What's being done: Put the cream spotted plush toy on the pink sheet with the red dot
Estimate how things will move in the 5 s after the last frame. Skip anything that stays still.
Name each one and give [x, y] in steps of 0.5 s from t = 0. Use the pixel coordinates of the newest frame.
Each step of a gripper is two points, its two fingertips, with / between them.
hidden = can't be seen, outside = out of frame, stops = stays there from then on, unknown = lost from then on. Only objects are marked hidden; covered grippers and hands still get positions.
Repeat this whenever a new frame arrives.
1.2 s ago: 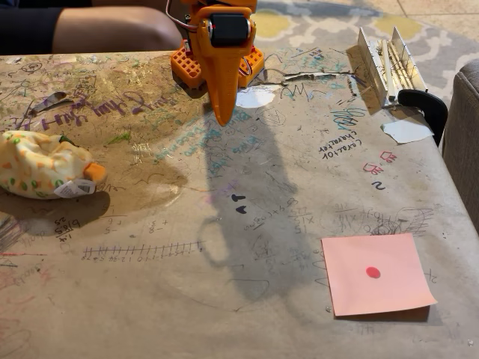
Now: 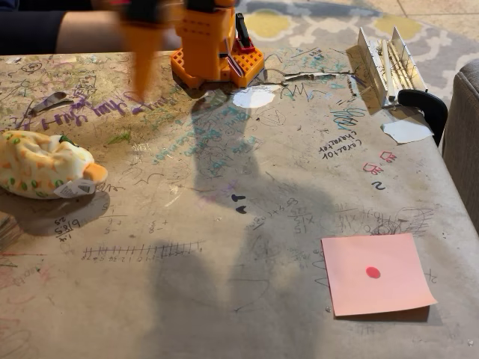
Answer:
cream spotted plush toy: [46, 165] [46, 165] [44, 161] [57, 144] [121, 96] hidden [346, 123] [351, 198] [355, 248] stops
orange robot gripper: [140, 104]/[144, 97] [48, 150]/[82, 123] [34, 163]/[60, 137] [55, 156]/[66, 137] [121, 112]/[126, 105] outside outside [239, 22]/[236, 18] [224, 74]/[224, 69] [214, 114]/[216, 109] [215, 124]/[216, 118]

